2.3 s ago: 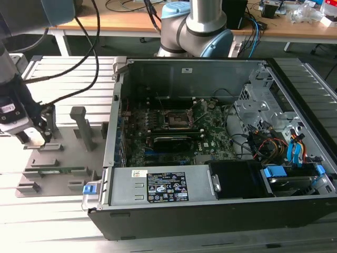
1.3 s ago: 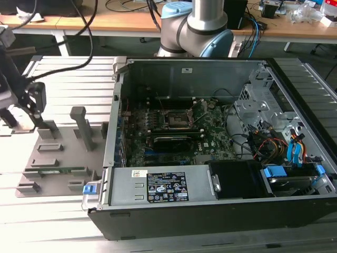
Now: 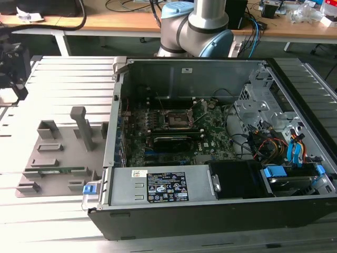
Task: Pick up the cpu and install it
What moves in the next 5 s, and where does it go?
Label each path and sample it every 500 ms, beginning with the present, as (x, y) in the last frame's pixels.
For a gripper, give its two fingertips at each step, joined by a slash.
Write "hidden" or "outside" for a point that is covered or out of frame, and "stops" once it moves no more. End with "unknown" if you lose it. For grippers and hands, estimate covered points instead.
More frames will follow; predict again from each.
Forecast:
square silver CPU chip: (6, 97) (15, 96) (24, 96) (32, 96) (42, 95) (52, 95) (62, 96) (74, 97) (86, 97) (92, 98) (103, 98)
gripper: (25, 102)/outside (24, 100)/outside (40, 99)/(15, 101) (51, 99)/(26, 100) (61, 99)/(37, 100) (67, 99)/(43, 100) (80, 99)/(56, 100) (89, 100)/(65, 101) (102, 101)/(79, 102) (108, 101)/(85, 102) (117, 101)/(94, 102)

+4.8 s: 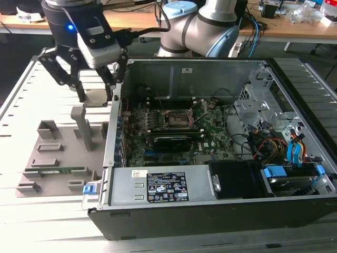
square silver CPU chip: (95, 98) (110, 98) (118, 99) (125, 99) (142, 99) (154, 99) (165, 97) (174, 95) (181, 93) (188, 93) (192, 92)
gripper: (112, 101)/(89, 102) (122, 101)/(100, 102) (131, 101)/(109, 102) (137, 102)/(115, 103) (152, 102)/(131, 102) (165, 102)/(144, 102) (172, 100)/(152, 100) (182, 97)/(163, 97) (189, 95)/(171, 95) (197, 94)/(180, 94) (200, 94)/(182, 95)

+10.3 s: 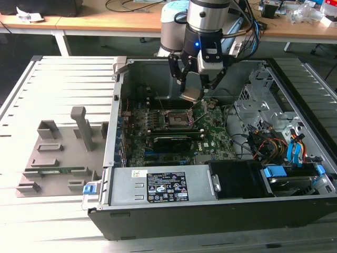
gripper: (199, 98)/(183, 93) (199, 98)/(183, 93) (199, 99)/(183, 93) (198, 99)/(183, 93) (198, 99)/(183, 92) (198, 100)/(184, 92) (197, 100)/(184, 92) (197, 101)/(184, 92) (196, 101)/(185, 92) (195, 102)/(185, 92) (193, 103)/(186, 92)

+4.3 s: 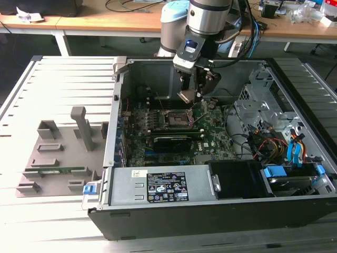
square silver CPU chip: (189, 95) (189, 95) (188, 96) (188, 96) (188, 96) (188, 99) (186, 102) (182, 105) (181, 108) (180, 111) (178, 116)
gripper: (195, 102)/(185, 92) (193, 102)/(186, 92) (192, 103)/(187, 92) (191, 103)/(187, 92) (191, 104)/(187, 93) (190, 106)/(187, 95) (188, 109)/(185, 98) (184, 112)/(181, 101) (183, 116)/(180, 105) (182, 118)/(179, 108) (180, 125)/(177, 114)

